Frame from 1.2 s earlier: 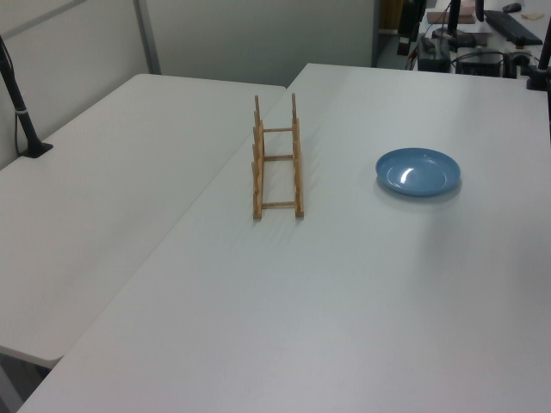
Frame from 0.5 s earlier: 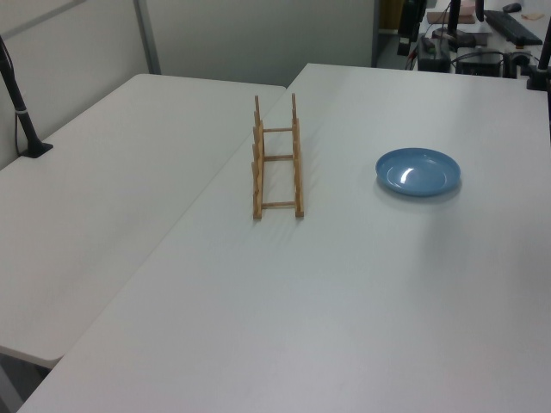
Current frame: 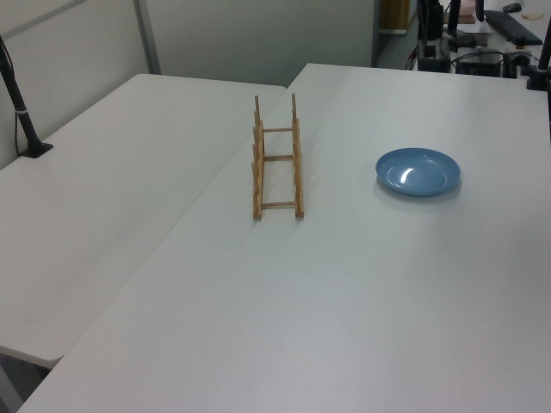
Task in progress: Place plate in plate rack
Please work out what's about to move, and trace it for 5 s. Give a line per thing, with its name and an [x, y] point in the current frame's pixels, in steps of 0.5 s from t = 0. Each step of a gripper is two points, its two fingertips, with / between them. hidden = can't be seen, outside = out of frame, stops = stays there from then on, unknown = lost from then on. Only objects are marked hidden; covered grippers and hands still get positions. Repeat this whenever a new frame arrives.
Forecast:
blue plate: [418, 172] [418, 172] [418, 172] [418, 172] [411, 171] [397, 157] [374, 117] [340, 80] [302, 60] [281, 82] [274, 80]
gripper: [423, 40]/[428, 56] [416, 78]/[419, 96] [412, 119]/[413, 138] [418, 136]/[416, 153] [415, 154]/[413, 160] [406, 137]/[405, 138] [392, 82]/[392, 83] [368, 46]/[367, 47] [339, 35]/[337, 36] [318, 63]/[316, 64] [313, 66]/[311, 66]

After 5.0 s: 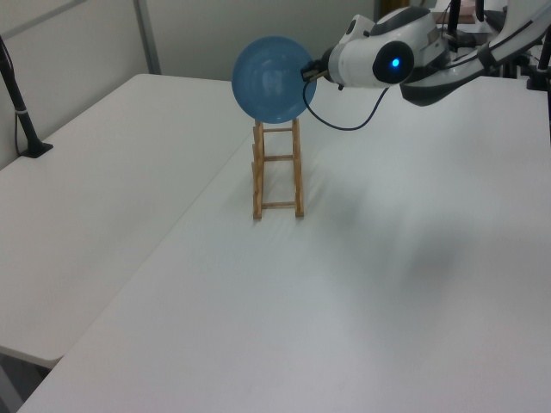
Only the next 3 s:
blue plate: [274, 80] [274, 97] [275, 111] stops
gripper: [313, 65]/[311, 66] [312, 80]/[310, 81] [313, 88]/[306, 91] [324, 67]/[293, 77] [345, 48]/[309, 50] [411, 37]/[375, 47] [426, 32]/[405, 48]

